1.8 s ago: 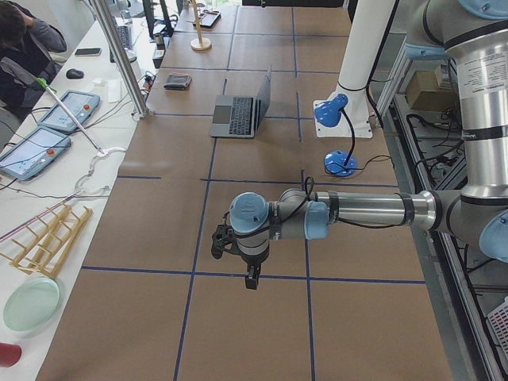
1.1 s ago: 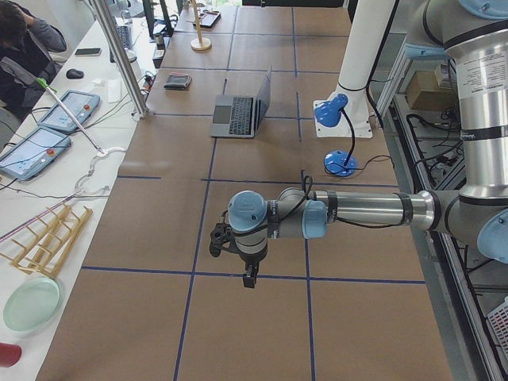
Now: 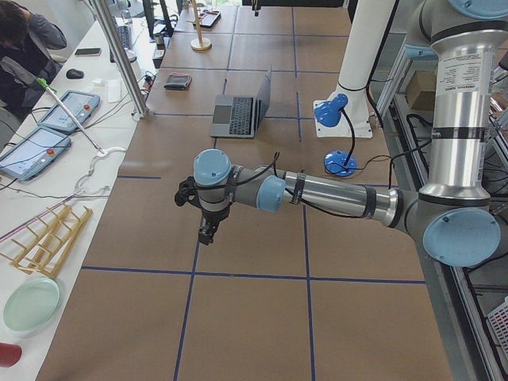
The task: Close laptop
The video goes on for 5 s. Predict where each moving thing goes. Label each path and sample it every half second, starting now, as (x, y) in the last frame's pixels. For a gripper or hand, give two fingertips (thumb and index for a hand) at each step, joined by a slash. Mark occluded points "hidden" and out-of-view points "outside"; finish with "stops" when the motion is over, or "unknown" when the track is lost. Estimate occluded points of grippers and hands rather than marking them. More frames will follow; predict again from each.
person's hand: (22, 20)/(17, 11) (22, 19)/(17, 10) (23, 21)/(18, 14) (23, 24)/(19, 18) outside outside (21, 18)/(15, 8) (21, 17)/(15, 8) (19, 20)/(14, 15) (16, 25)/(12, 20) (13, 27)/(12, 22)
robot's left gripper: (210, 241)/(224, 217) (219, 223)/(231, 202) (236, 197)/(243, 176) (247, 177)/(251, 156) (260, 157)/(262, 136) (275, 151)/(278, 132) (281, 138)/(283, 126) (281, 120)/(281, 120) (281, 115)/(281, 115) (279, 112)/(279, 112) (274, 112)/(274, 112)
robot's right gripper: (257, 20)/(254, 15) (258, 32)/(256, 29) (264, 39)/(262, 39) (269, 48)/(268, 49) (276, 56)/(276, 59) (286, 67)/(285, 69) (289, 74)/(289, 75) (286, 77)/(286, 77) (282, 75)/(282, 75) (275, 73)/(275, 73) (272, 73)/(272, 73)

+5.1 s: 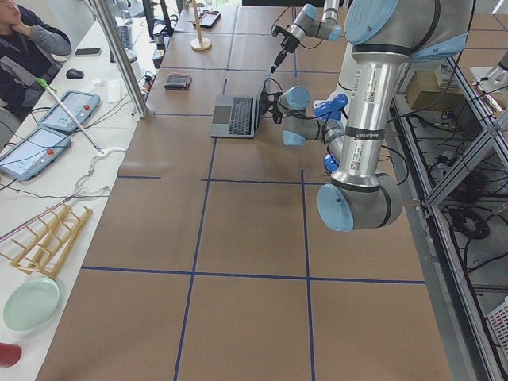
grey laptop: (243, 111) (241, 111) (240, 111) (239, 111) (238, 110) (237, 110) (236, 109) (234, 109) (234, 111) (234, 113) (233, 115)
person's hand: (12, 28)/(12, 22) (64, 52)/(73, 41) (76, 51)/(86, 43) (45, 37)/(50, 25) (15, 23)/(15, 7) (19, 23)/(18, 13) (23, 24)/(21, 18) (22, 25)/(20, 20) (24, 24)/(22, 16) (27, 23)/(24, 13) (30, 22)/(27, 9)
robot's left gripper: (273, 112)/(273, 112) (268, 113)/(268, 112) (262, 113)/(262, 113) (257, 115)/(257, 114) (253, 112)/(253, 112) (248, 112)/(248, 112) (241, 114)/(241, 114) (234, 118)/(234, 118) (227, 127)/(227, 127) (224, 132)/(224, 132) (228, 136)/(226, 128)
robot's right gripper: (271, 73)/(271, 73) (268, 72)/(268, 72) (264, 71)/(264, 71) (259, 70)/(259, 70) (255, 72)/(255, 72) (248, 76)/(248, 76) (243, 77)/(243, 77) (239, 83)/(239, 83) (235, 91)/(235, 91) (233, 95)/(234, 95) (235, 89)/(237, 87)

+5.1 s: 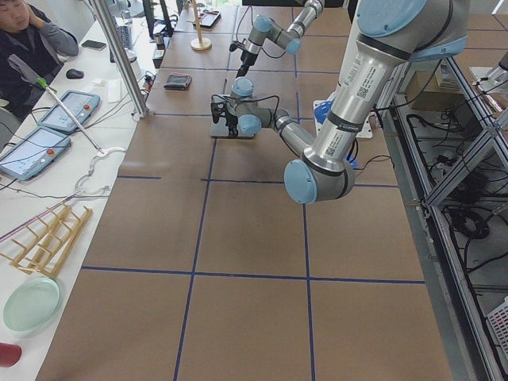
robot's left gripper: (230, 138)/(228, 127) (235, 146)/(237, 130) (228, 184)/(236, 166) (230, 231)/(241, 209) (255, 273)/(260, 245) (263, 284)/(266, 255) stops
robot's right gripper: (236, 86)/(239, 83) (243, 64)/(245, 55) (248, 33)/(246, 26) (259, 14)/(255, 7) (267, 8)/(264, 3) stops

